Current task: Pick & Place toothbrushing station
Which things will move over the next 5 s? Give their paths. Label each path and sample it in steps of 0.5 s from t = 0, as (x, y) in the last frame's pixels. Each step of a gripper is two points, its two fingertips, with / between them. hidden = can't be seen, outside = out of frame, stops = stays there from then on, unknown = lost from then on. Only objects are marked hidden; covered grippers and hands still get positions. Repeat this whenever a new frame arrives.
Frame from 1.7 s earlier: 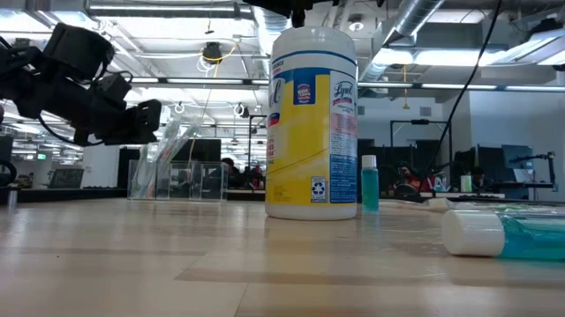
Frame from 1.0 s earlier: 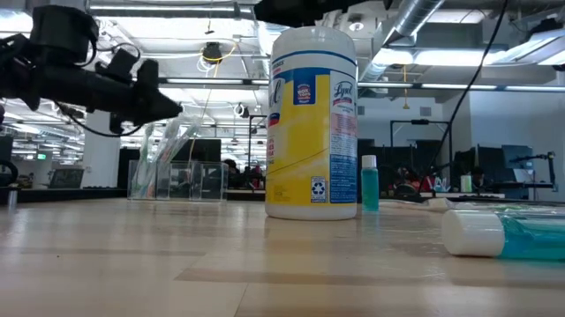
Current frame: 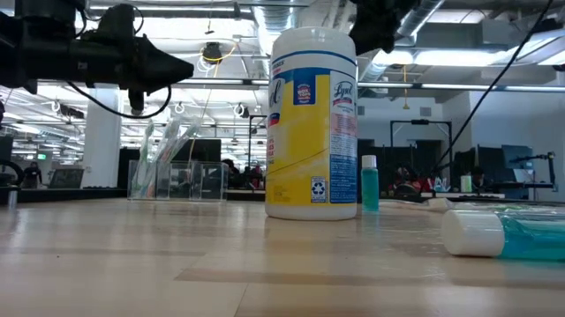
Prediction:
small blue mouthwash bottle: (370, 183) (370, 183) (370, 183) (370, 183) (366, 183) (363, 183) (362, 183) (362, 183) (361, 183) (358, 160) hidden
robot's left gripper: (193, 73)/(194, 69) (193, 68)/(194, 65) (199, 68)/(199, 64) (215, 68)/(215, 65) stops
robot's right gripper: (341, 55)/(342, 58) (364, 84)/(365, 87) (368, 121)/(370, 124) (367, 140)/(371, 144) (359, 154)/(363, 157) (361, 161)/(366, 164) (357, 157)/(361, 159) (351, 168)/(356, 169) (349, 165)/(352, 166) (346, 142)/(349, 143) (334, 99)/(337, 102)

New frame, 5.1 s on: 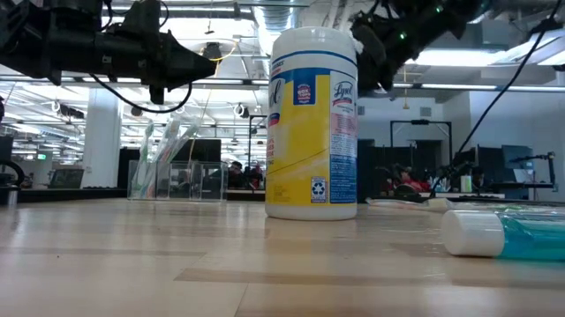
small blue mouthwash bottle: hidden hidden hidden hidden (305, 42) (295, 38) (281, 33) (277, 33) (276, 37) (274, 43) (273, 48)
robot's left gripper: (215, 71)/(216, 68) (239, 60)/(240, 53) (271, 55)/(275, 46) (291, 51)/(294, 40) (293, 46)/(294, 33) (294, 43)/(292, 29) (292, 33)/(288, 19) (289, 29)/(286, 19) (290, 30)/(286, 20) (290, 34)/(288, 26) (290, 48)/(289, 42)
robot's right gripper: (332, 91)/(334, 93) (317, 53)/(318, 57) (310, 28)/(311, 33) (309, 19)/(309, 25) (304, 14)/(304, 20) (296, 10)/(296, 16) (279, 7)/(279, 13) (277, 8)/(277, 14) (279, 11)/(278, 19) (285, 19)/(285, 27) (289, 29)/(289, 37)

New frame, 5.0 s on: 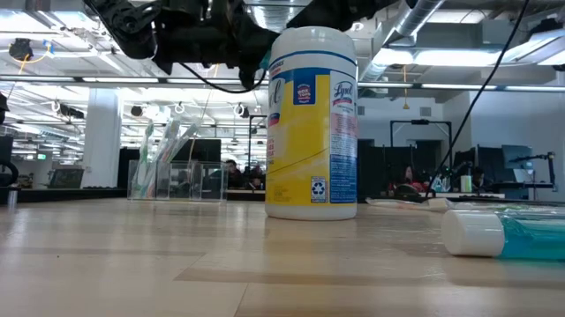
small blue mouthwash bottle: (273, 48) (238, 59) (209, 87) (187, 111) (181, 119) (183, 130) (184, 141) (185, 155) (183, 177) stops
robot's left gripper: (290, 48)/(289, 42) (247, 55)/(248, 50) (218, 90)/(221, 87) (191, 114)/(196, 112) (183, 125)/(189, 124) (182, 139)/(188, 138) (188, 148)/(194, 148) (186, 151)/(196, 151) (189, 150)/(198, 150) (201, 130)/(209, 128) (228, 95)/(233, 91)
robot's right gripper: (289, 29)/(289, 37) (290, 34)/(290, 41) (289, 32)/(289, 40) (289, 32)/(290, 40) (289, 32)/(289, 39) (289, 31)/(289, 39) (289, 31)/(289, 38) (289, 31)/(289, 38) (289, 31)/(289, 38) (289, 31)/(289, 38) (297, 41)/(297, 48)

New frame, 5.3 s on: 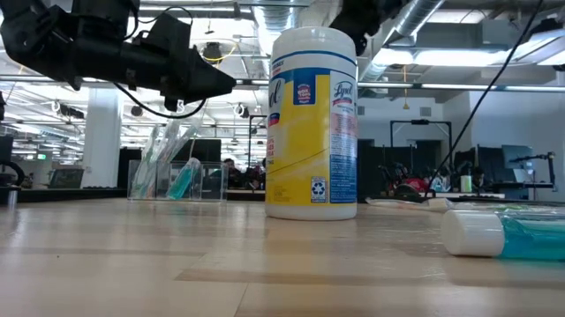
toothbrush in clear wrapper: (517, 209) (517, 209) (517, 209) (517, 209) (517, 209) (517, 209) (517, 209) (517, 209) (530, 208) (530, 151) (487, 83)
robot's left gripper: (232, 90)/(235, 85) (232, 89)/(235, 83) (235, 83)/(237, 76) (235, 81)/(237, 75) (236, 79)/(237, 72) (236, 77)/(237, 70) (236, 74)/(238, 68) (236, 74)/(238, 67) (236, 73)/(238, 66) (236, 71)/(238, 65) (238, 49)/(237, 39)
robot's right gripper: (320, 42)/(319, 49) (381, 55)/(378, 64) (444, 37)/(436, 51) (518, 16)/(500, 36) outside outside outside outside outside outside outside

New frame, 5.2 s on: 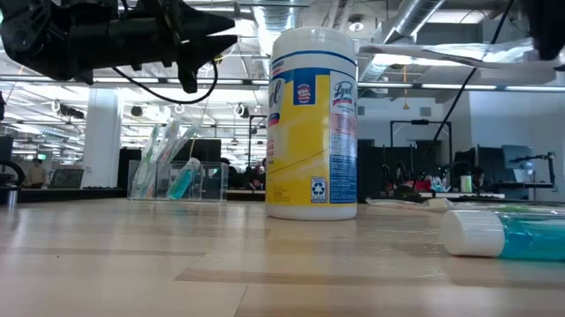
toothbrush in clear wrapper: (470, 55) (427, 28) (402, 11) (361, 11) (317, 11) (274, 8) (257, 3) (243, 3) (231, 3) (221, 5) (209, 7)
robot's left gripper: (237, 38)/(235, 25) (236, 31)/(232, 17) (229, 11)/outside outside outside outside outside outside (215, 0)/outside outside outside
robot's right gripper: (554, 58)/(554, 58) (481, 21)/(481, 21) (424, 25)/(424, 25) (383, 11)/(383, 11) (340, 5)/(340, 5) (310, 19)/(310, 19) (299, 5)/(299, 5) (281, 8)/(281, 8) (271, 6)/(271, 6) (266, 12)/(266, 12) (257, 19)/(257, 19)

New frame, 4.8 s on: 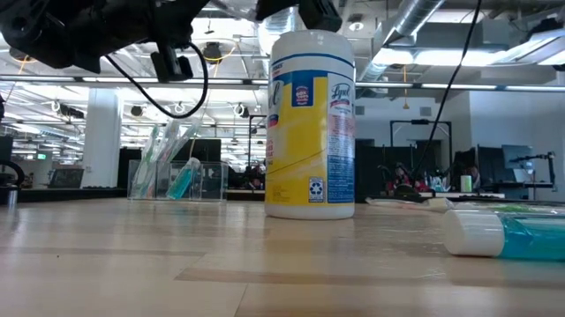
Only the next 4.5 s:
toothbrush in clear wrapper: (212, 6) (206, 9) (197, 4) (208, 15) (210, 41) (211, 68) (213, 86) (216, 97) (218, 109) (219, 112)
robot's left gripper: outside (215, 2)/outside outside (225, 16)/(225, 13) (236, 59)/(236, 57) (228, 83)/(228, 82) (215, 109)/(216, 109) (212, 122)/(213, 121) (222, 121)/(223, 121) (222, 125)/(223, 125)
robot's right gripper: (257, 20)/(257, 20) (260, 14)/(259, 13) (277, 7)/(274, 0) (288, 9)/(285, 4) outside outside outside outside outside outside

